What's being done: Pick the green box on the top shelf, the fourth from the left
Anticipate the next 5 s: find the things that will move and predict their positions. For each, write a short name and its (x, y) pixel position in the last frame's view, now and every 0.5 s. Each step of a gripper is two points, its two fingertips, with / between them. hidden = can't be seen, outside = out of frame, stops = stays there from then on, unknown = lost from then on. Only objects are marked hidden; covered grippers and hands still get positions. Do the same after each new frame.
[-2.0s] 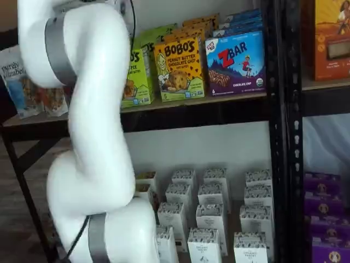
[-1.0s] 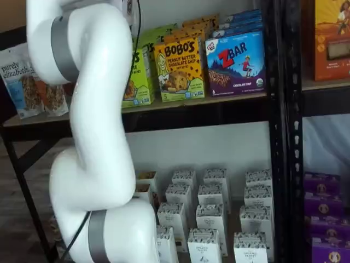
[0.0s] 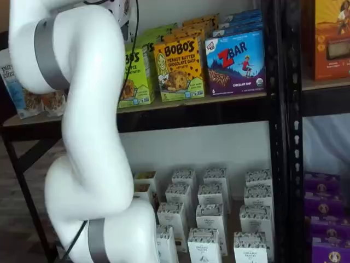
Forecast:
white gripper with black fingers: (113, 51)/(121, 49) (115, 52)/(123, 49) (117, 52)/(125, 49) (118, 53)/(126, 50) (119, 56)/(127, 53) (119, 60)/(127, 56) (119, 64)/(127, 61) (119, 66)/(127, 62) (120, 68)/(127, 64) stops

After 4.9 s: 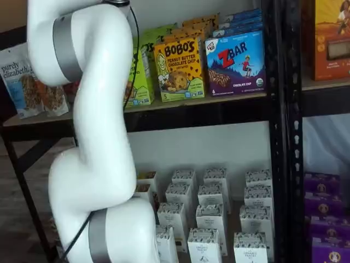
green Bobo's apple pie box: (130, 78) (130, 78) (130, 77) (130, 76) (129, 75) (126, 75) (122, 76) (121, 80) (122, 85) (125, 90) (130, 95)
white gripper with black fingers: (121, 69)/(127, 65) (120, 69)/(126, 65) (120, 68)/(126, 65) (120, 67)/(126, 64) (120, 66)/(126, 63) (117, 66)/(123, 62) (112, 67)/(119, 64) (111, 72)/(117, 67) (111, 77)/(118, 73) (114, 83)/(120, 78) (118, 88)/(124, 83)

